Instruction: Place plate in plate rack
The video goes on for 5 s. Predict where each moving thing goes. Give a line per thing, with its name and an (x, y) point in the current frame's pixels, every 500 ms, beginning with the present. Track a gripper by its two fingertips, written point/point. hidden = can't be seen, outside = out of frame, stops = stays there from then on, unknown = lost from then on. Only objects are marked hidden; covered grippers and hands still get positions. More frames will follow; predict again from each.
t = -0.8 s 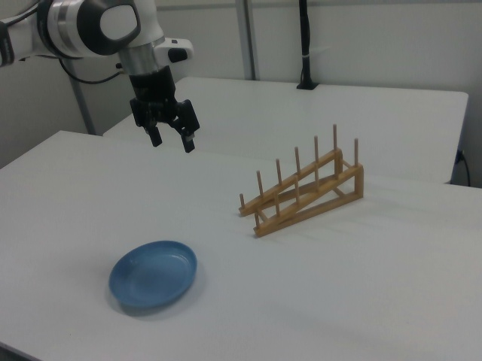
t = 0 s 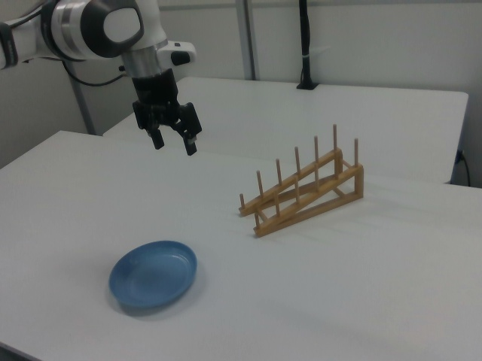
blue plate: (153, 275) (153, 275) (152, 275) (152, 275) (151, 275) (176, 243) (223, 181) (270, 120) (284, 120) (295, 124) (303, 130)
gripper: (192, 153)/(163, 148) (214, 194)/(179, 191) (213, 246)/(185, 246) (207, 266)/(187, 265) (199, 272)/(191, 272) (204, 252)/(203, 252) (246, 176)/(244, 176) (301, 111)/(300, 111) (321, 113)/(320, 113) (326, 125)/(325, 125) (326, 128)/(324, 128)

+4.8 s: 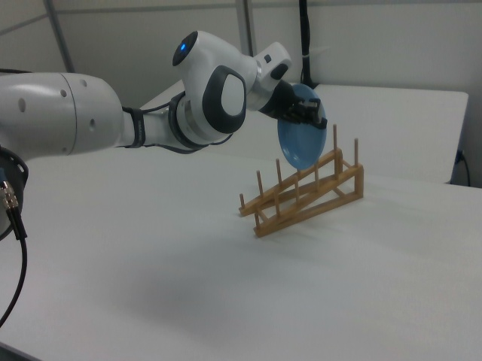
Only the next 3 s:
blue plate: (302, 126) (304, 139) (304, 149) (301, 154) (299, 159) stops
gripper: (325, 124)/(324, 125) (327, 141)/(326, 141) (327, 131)/(318, 132) (319, 117)/(294, 117) (265, 134)/(244, 128) (212, 147)/(186, 142) (192, 146)/(163, 141)

